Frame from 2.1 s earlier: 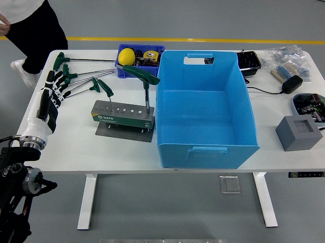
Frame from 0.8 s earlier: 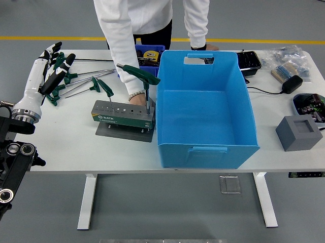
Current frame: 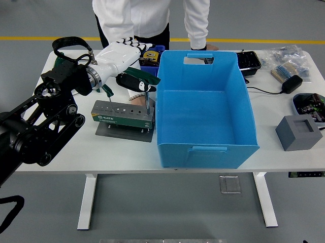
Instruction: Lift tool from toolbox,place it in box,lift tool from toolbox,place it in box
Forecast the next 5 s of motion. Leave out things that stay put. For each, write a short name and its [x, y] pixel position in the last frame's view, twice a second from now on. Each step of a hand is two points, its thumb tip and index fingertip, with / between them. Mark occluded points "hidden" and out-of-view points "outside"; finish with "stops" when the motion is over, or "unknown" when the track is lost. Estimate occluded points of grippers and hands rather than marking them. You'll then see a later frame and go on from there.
large green T-handle hex key: [142, 85] [142, 85] [142, 85] [143, 85] [144, 86] [144, 85] [144, 85] [144, 81] [149, 76] [152, 69] [149, 48]
small green T-handle hex key: [107, 93] [107, 93] [107, 93] [107, 93] [107, 93] [107, 93] [107, 93] [107, 93] [111, 95] [113, 95] [110, 95]
left robot hand: [155, 89]/[153, 46] [159, 101]/[158, 71] [151, 95]/[145, 68] [156, 98]/[147, 72] [159, 98]/[149, 73] [160, 96]/[148, 72] [159, 94]/[147, 71] [158, 87]/[147, 65] [161, 77]/[153, 57] [162, 67]/[156, 46] [157, 47]/[152, 24]

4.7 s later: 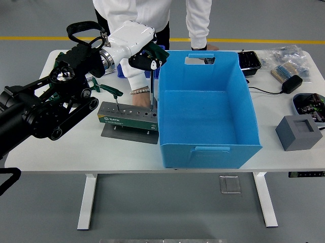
large green T-handle hex key: [152, 65] [147, 37] [197, 35] [205, 102] [210, 107] [219, 111] [206, 120] stops
left robot hand: [161, 63]/[155, 41] [154, 37]/[149, 12] [205, 33]/[198, 5] [213, 103]/[214, 80] [216, 112]/[217, 87] [221, 111]/[220, 87] [218, 72]/[216, 43] [153, 48]/[141, 24] [92, 55]/[80, 49] [72, 75]/[74, 85] [81, 84]/[94, 97]
human hand on the left: [155, 107]/[151, 116] [155, 106]/[151, 114] [144, 100]/[141, 106] [137, 105]/[133, 112] stops

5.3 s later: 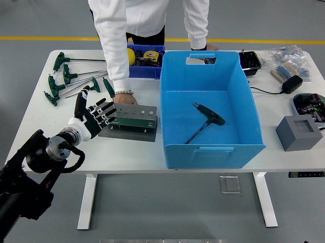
small green T-handle hex key: [110, 93] [110, 93] [111, 93] [113, 81] [140, 54] [180, 53] [204, 99] [189, 121] stops
left robot hand: [87, 87]/[105, 100] [92, 82]/[108, 96] [97, 77]/[111, 92] [99, 58]/[119, 72] [125, 26]/[150, 43] [174, 25]/[191, 43] [220, 75]/[214, 83] [218, 80]/[203, 74] [176, 45]/[161, 23] [110, 66]/[88, 30] outside
human hand on the left: [137, 105]/[133, 112] [137, 105]/[133, 112] [137, 105]/[133, 112] [136, 104]/[132, 111] [131, 101]/[125, 108] [102, 67]/[94, 70] [54, 1]/[44, 2] outside outside outside outside
human hand on the right: [206, 51]/[216, 53] [206, 51]/[216, 53] [206, 51]/[216, 53] [206, 51]/[216, 53] [206, 51]/[216, 53] [202, 50]/[211, 52] [182, 43]/[186, 46] [114, 21]/[119, 25] [65, 21]/[71, 23] outside outside

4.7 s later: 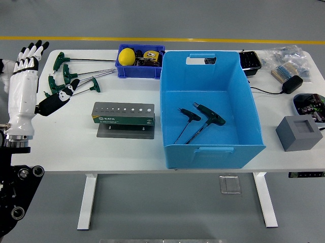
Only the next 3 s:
left robot hand: [78, 80]/[48, 44] outside outside [4, 58]/[1, 72] [2, 43]/[0, 60] [0, 46]/[4, 60] [22, 43]/[16, 60]

